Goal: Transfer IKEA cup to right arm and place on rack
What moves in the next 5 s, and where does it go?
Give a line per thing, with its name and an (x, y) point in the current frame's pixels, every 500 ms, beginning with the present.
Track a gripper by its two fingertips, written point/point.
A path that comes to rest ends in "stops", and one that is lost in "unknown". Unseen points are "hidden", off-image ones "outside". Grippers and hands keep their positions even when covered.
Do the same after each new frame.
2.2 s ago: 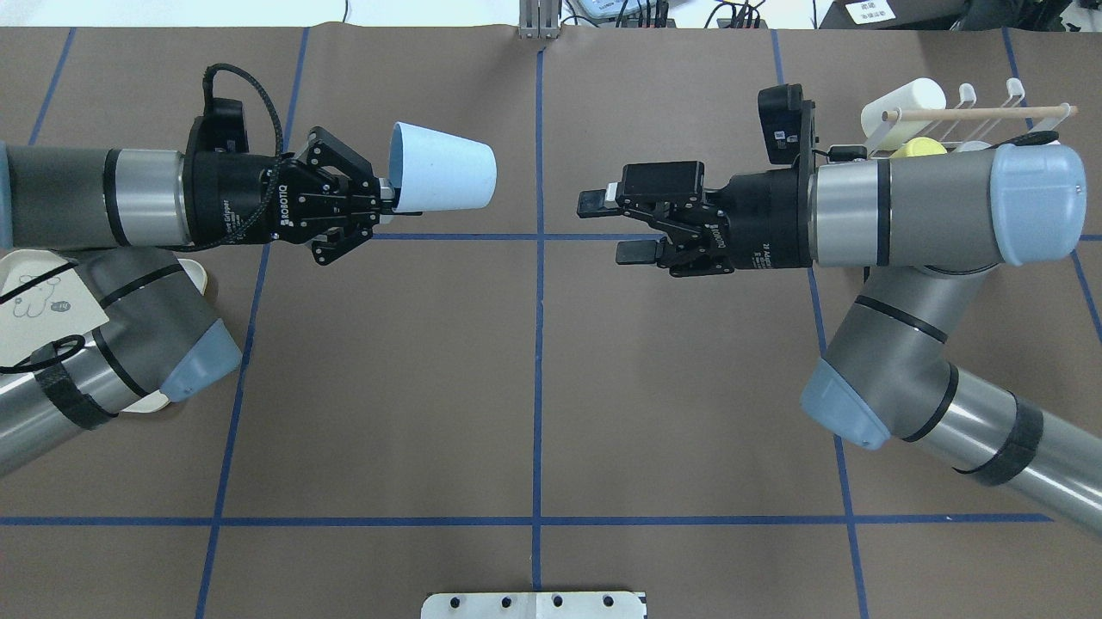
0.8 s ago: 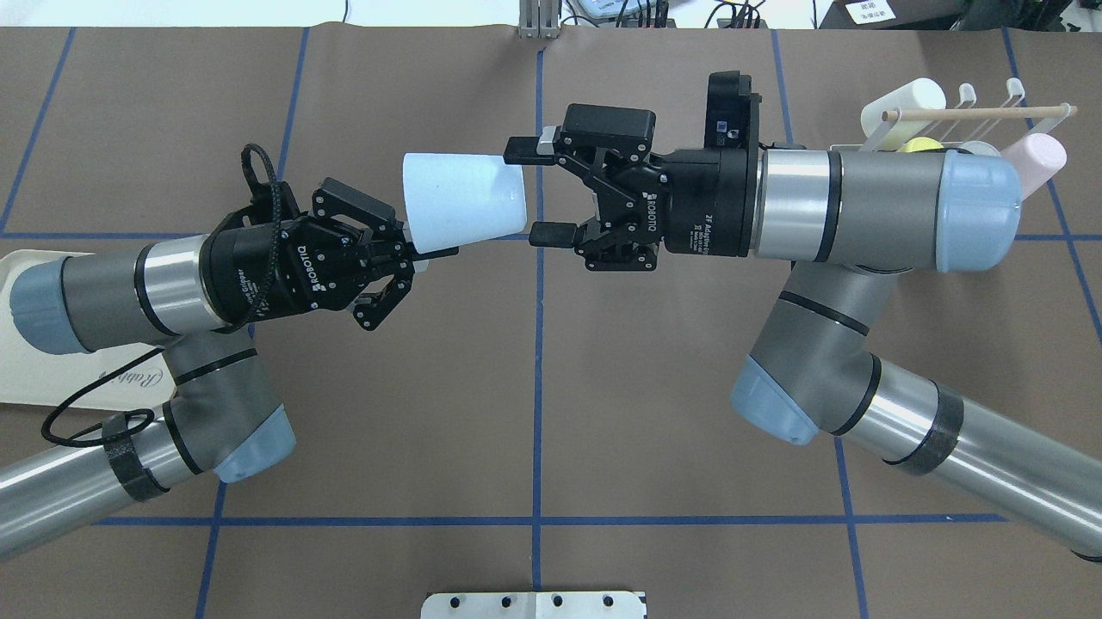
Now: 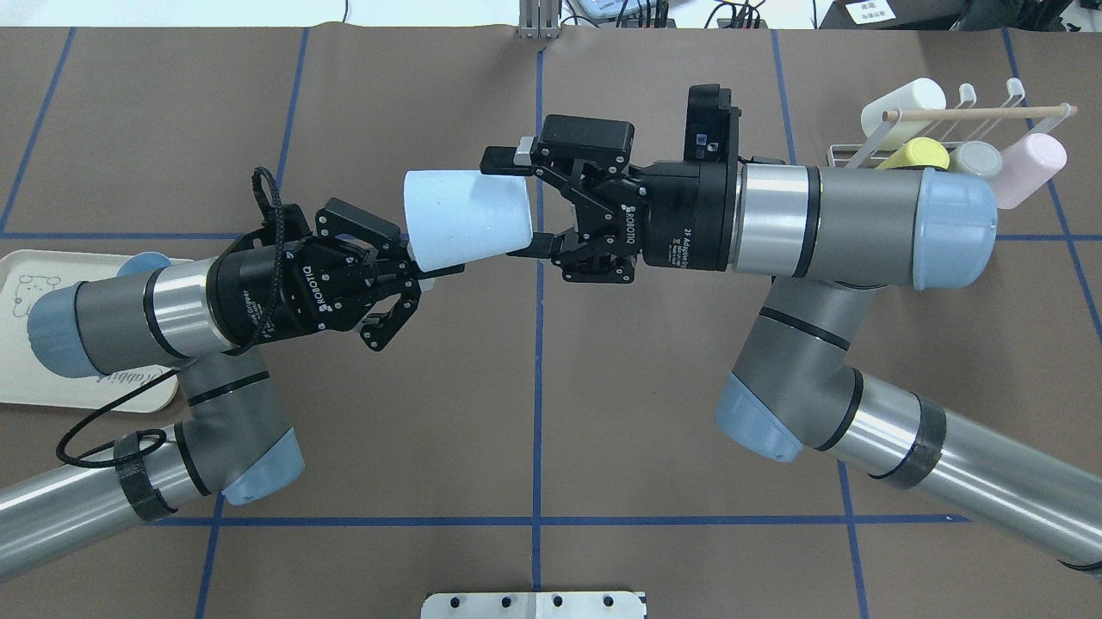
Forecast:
light blue cup: (467, 218) (461, 224) (461, 226) (522, 180) (599, 121) (731, 62) (900, 11) (966, 12) (987, 28) (987, 44) (992, 59)
robot's left gripper: (463, 260)/(462, 257) (465, 265)/(464, 262) (459, 298)/(437, 228) (403, 281)/(372, 195) (330, 211)/(318, 137) (257, 164)/(271, 106) (163, 120)/(185, 73) (111, 115)/(145, 82) (103, 119)/(139, 88) stops
robot's right gripper: (485, 166)/(507, 240) (477, 173)/(497, 238) (480, 181)/(495, 234) (523, 127)/(534, 182) (629, 61)/(653, 99) outside/(802, 20) outside outside (977, 10)/(1020, 8) (974, 25)/(1016, 25) (980, 41)/(1021, 41)

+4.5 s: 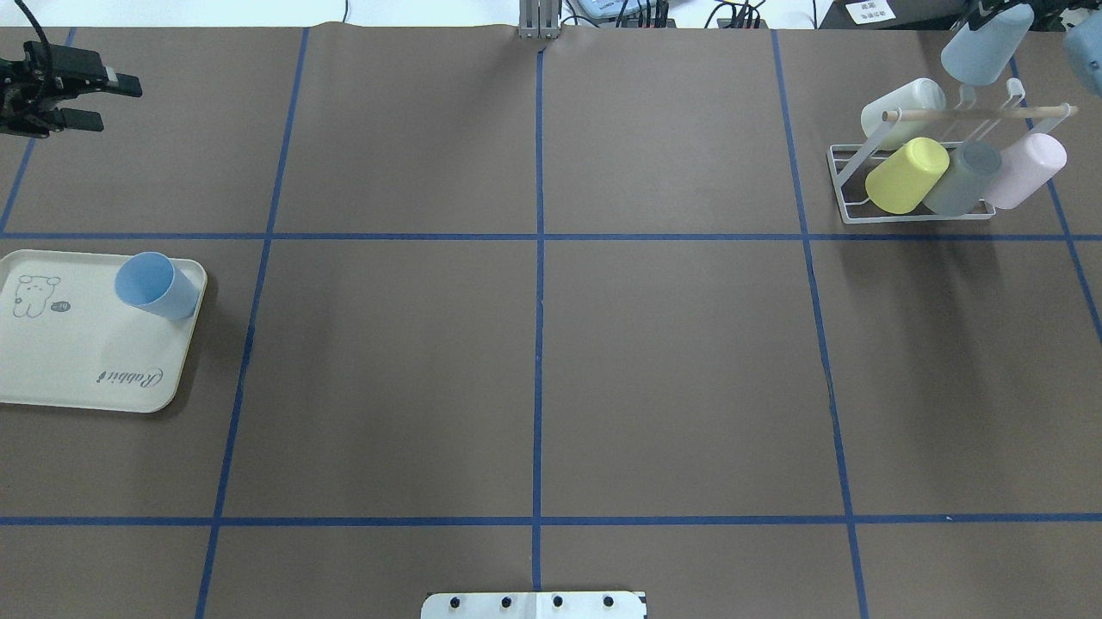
light blue cup: (987, 43) (992, 58) (994, 71) (990, 77) (972, 92) (957, 105) stops
robot's left gripper: (103, 120)/(138, 89) (102, 120)/(138, 89) (103, 120)/(138, 89) (102, 121)/(138, 90) (101, 125)/(136, 94) (88, 140)/(133, 119) (77, 192)/(134, 177) (77, 260)/(140, 250) (81, 281)/(139, 273) (109, 299)/(148, 295) (135, 306)/(138, 306)
robot's right gripper: (973, 24)/(1015, 24) (979, 40)/(1021, 40) (983, 52)/(1024, 52) (974, 61)/(1016, 61) (960, 63)/(1016, 63) (951, 48)/(1008, 49) (949, 45)/(1007, 47) (946, 44)/(1004, 46) (935, 51)/(991, 57) (924, 62)/(981, 69) (922, 66)/(979, 72)

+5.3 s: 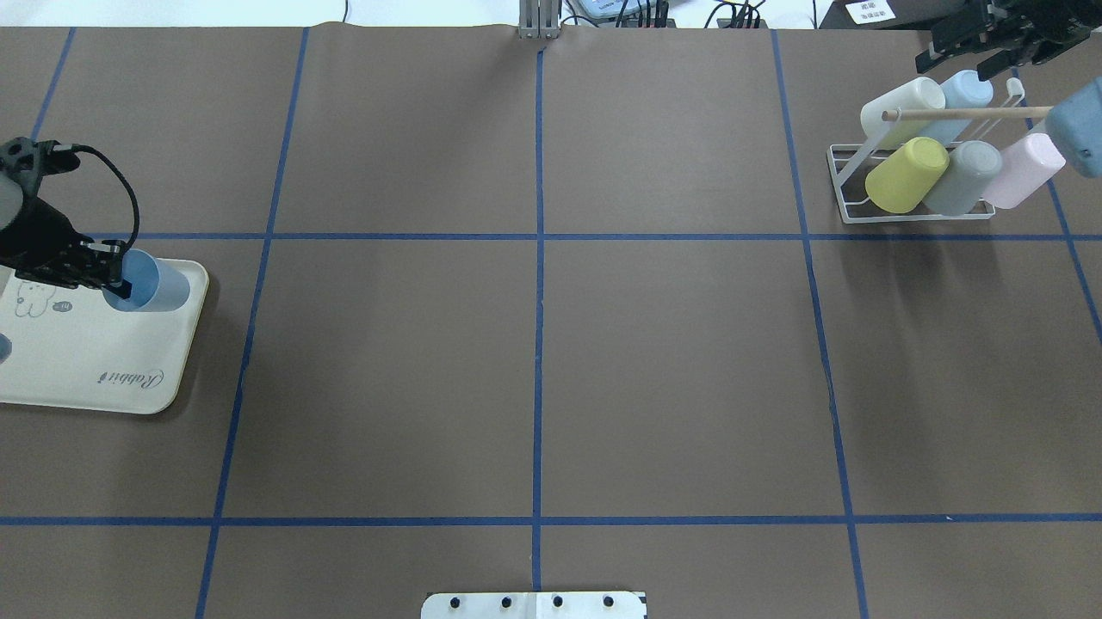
light blue cup: (146, 282) (171, 246) (258, 259) (334, 267) (376, 242) (415, 243) (433, 248) (449, 254) (464, 259) (475, 256) (478, 259)
robot's left gripper: (123, 284)/(125, 283) (142, 252)/(144, 252) (225, 274)/(227, 273) (312, 290)/(314, 289) (357, 266)/(359, 264) (408, 271)/(409, 269) (438, 281)/(438, 278) (462, 294)/(461, 291) (475, 300)/(474, 296) (488, 298)/(486, 294) (488, 305)/(487, 301)
robot's right gripper: (917, 67)/(974, 74) (859, 85)/(917, 98) (732, 151)/(793, 171) (627, 207)/(686, 231) (567, 221)/(618, 257) (554, 200)/(594, 245) (548, 190)/(578, 240) (530, 215)/(552, 262) (510, 229)/(529, 276) (493, 232)/(513, 280) (484, 232)/(502, 276)

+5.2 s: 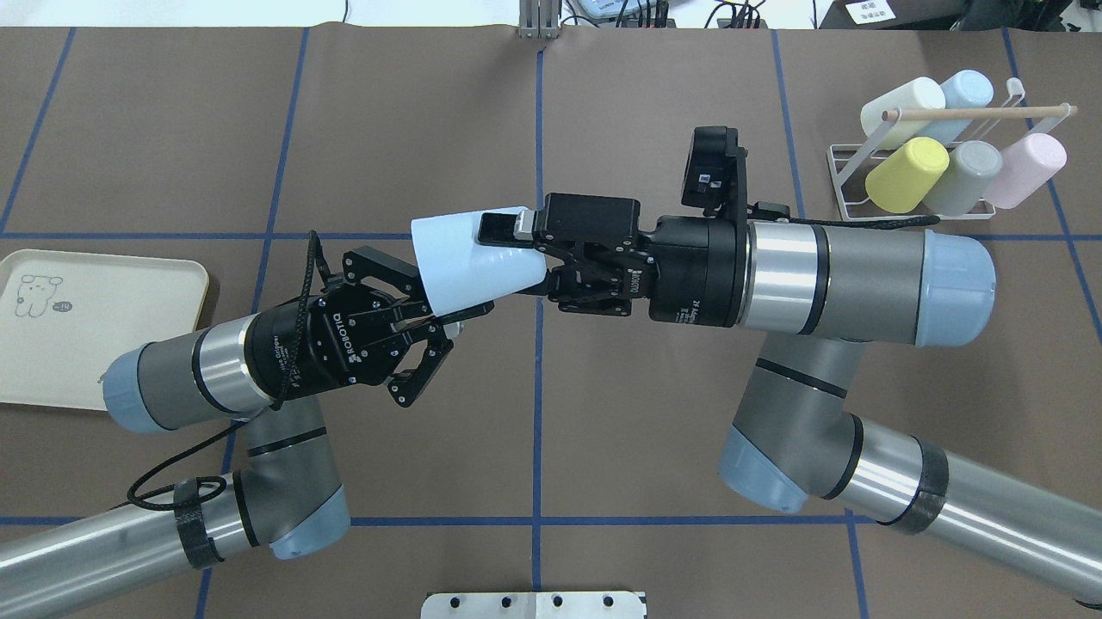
light blue cup: (479, 260) (470, 266) (473, 263) (611, 159) (706, 117) (884, 37) (961, 20) (1044, 10) (1055, 26) (1050, 45) (1045, 59)
robot's left gripper: (488, 307)/(487, 303) (489, 331)/(472, 283) (425, 343)/(383, 247) (356, 256)/(312, 171) (316, 203)/(307, 137) (264, 166)/(287, 123) (194, 132)/(236, 110) (106, 109)/(158, 102) (54, 94)/(110, 93) stops
robot's right gripper: (483, 234)/(500, 275) (480, 238)/(495, 273) (500, 216)/(511, 254) (645, 124)/(651, 158) (782, 55)/(801, 79) (904, 7)/(938, 19) outside outside (1044, 8)/(1090, 9) (1033, 30)/(1077, 31) (1031, 45)/(1075, 45)

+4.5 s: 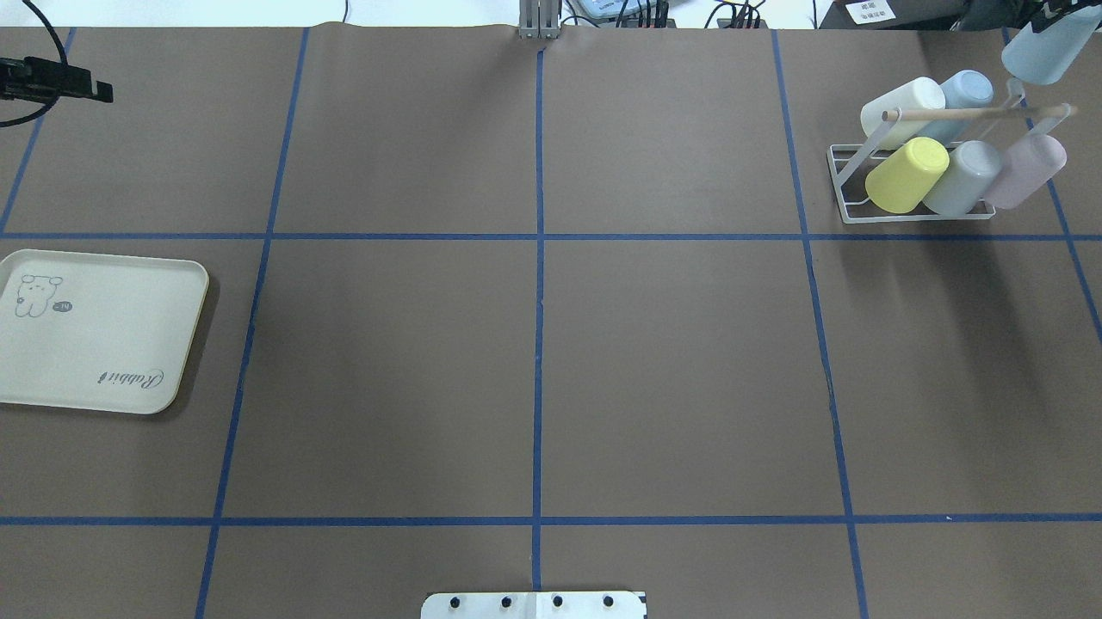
light blue cup: (1050, 45) (1045, 59) (1040, 72) (1028, 82) (1013, 91) (999, 99) stops
robot's left gripper: (52, 94)/(108, 94) (52, 94)/(108, 94) (51, 92)/(108, 92) (47, 99)/(103, 99) (35, 101)/(92, 102) outside/(2, 99) outside outside outside outside outside
robot's right gripper: (1033, 30)/(1077, 30) (1031, 45)/(1075, 45) (1025, 57)/(1068, 57) (1013, 67)/(1064, 66) (1006, 66)/(1064, 65) (1032, 68)/(1092, 65) (1098, 99)/outside outside outside outside outside

